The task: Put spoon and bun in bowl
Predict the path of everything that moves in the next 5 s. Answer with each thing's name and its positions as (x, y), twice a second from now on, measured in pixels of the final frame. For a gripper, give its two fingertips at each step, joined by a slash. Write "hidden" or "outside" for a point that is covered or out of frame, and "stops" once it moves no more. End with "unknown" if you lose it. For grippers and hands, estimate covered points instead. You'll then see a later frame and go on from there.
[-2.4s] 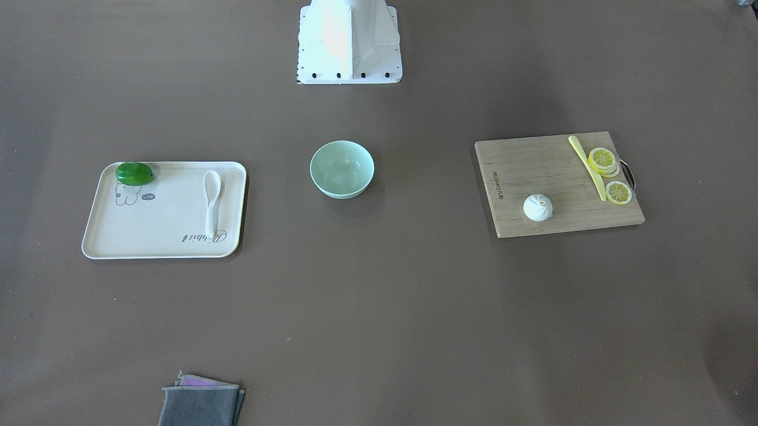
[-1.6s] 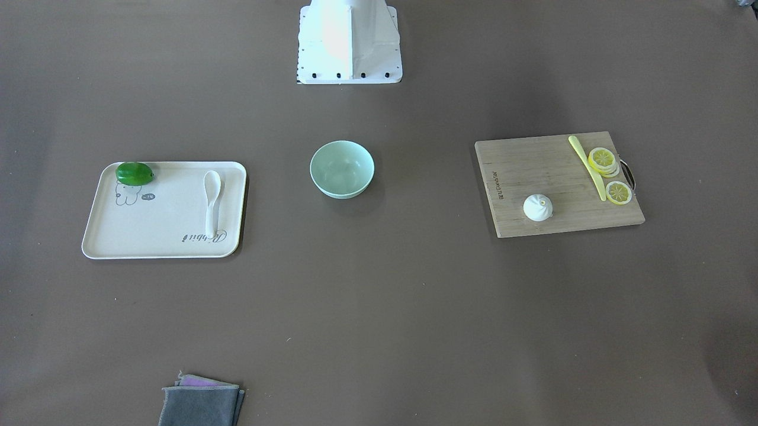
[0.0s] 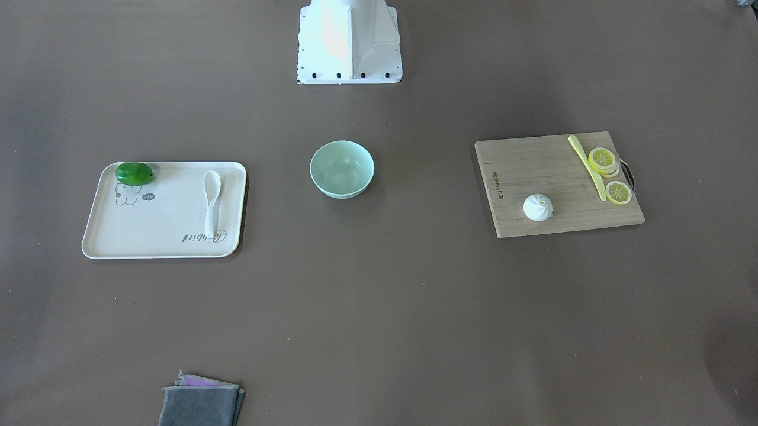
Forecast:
white ceramic spoon: (212, 201) (212, 201) (212, 201) (212, 201) (212, 201) (212, 201) (212, 201) (219, 196) (227, 190) (235, 183) (251, 180)
robot's left gripper: outside outside/(731, 166) (735, 205)/(684, 191) (674, 210)/(627, 193) (618, 209)/(576, 190) (607, 209)/(566, 189) (606, 209)/(565, 189) (606, 209)/(565, 189) (607, 209)/(565, 189) (589, 208)/(549, 189) (571, 208)/(533, 191)
robot's right gripper: outside (2, 187)/outside (98, 190)/(48, 200) (162, 192)/(115, 201) (196, 198)/(150, 207) (216, 221)/(173, 230) (232, 219)/(193, 225) (218, 223)/(209, 224) (217, 217)/(209, 218) (235, 203)/(227, 204) (262, 195)/(254, 196)

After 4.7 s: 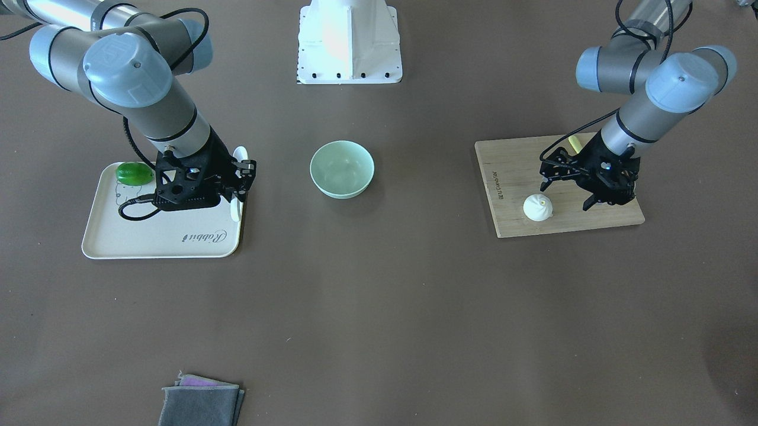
white ceramic spoon: (238, 181) (257, 180) (276, 178) (295, 176) (315, 180) (334, 183) (347, 186) stops
white steamed bun: (538, 207) (538, 207) (539, 207) (540, 207) (539, 205) (537, 204) (511, 196) (436, 176) (377, 161) (345, 160) (344, 163)
robot's left gripper: (582, 207)/(543, 190) (566, 208)/(530, 191) (556, 209)/(534, 199) (549, 204)/(542, 201) (549, 197)/(544, 194) (548, 196)/(544, 194) (537, 194)/(532, 192) (449, 175)/(445, 173) (377, 152)/(374, 151) (351, 158)/(347, 157) (361, 160)/(329, 149)
robot's right gripper: (245, 200)/(236, 201) (270, 192)/(261, 193) (284, 189)/(275, 190) (300, 193)/(291, 194) (332, 183)/(323, 184) (355, 177)/(346, 178) (367, 178)/(330, 182) (307, 196)/(261, 203) (209, 216)/(160, 227) (178, 219)/(129, 231) (177, 219)/(128, 231)

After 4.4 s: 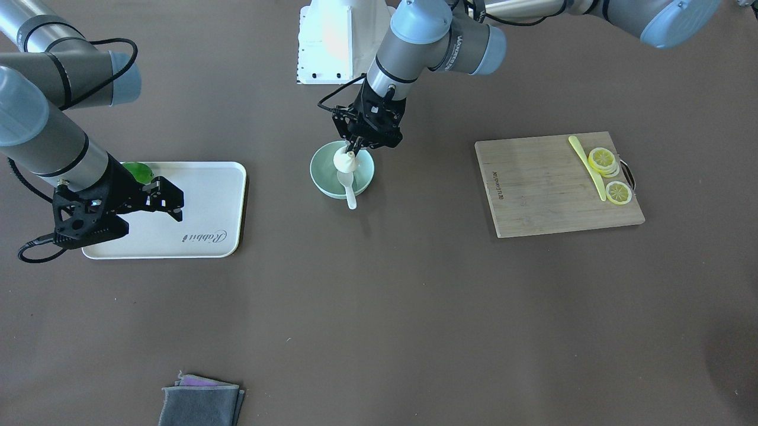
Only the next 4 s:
robot's left gripper: (354, 155)/(350, 154) (356, 161)/(332, 152) (409, 169)/(367, 155) (587, 199)/(536, 188) outside/(725, 183) outside outside stops
robot's right gripper: (180, 219)/(131, 232) (179, 218)/(131, 231) (146, 217)/(94, 228) (56, 207)/outside outside outside outside stops

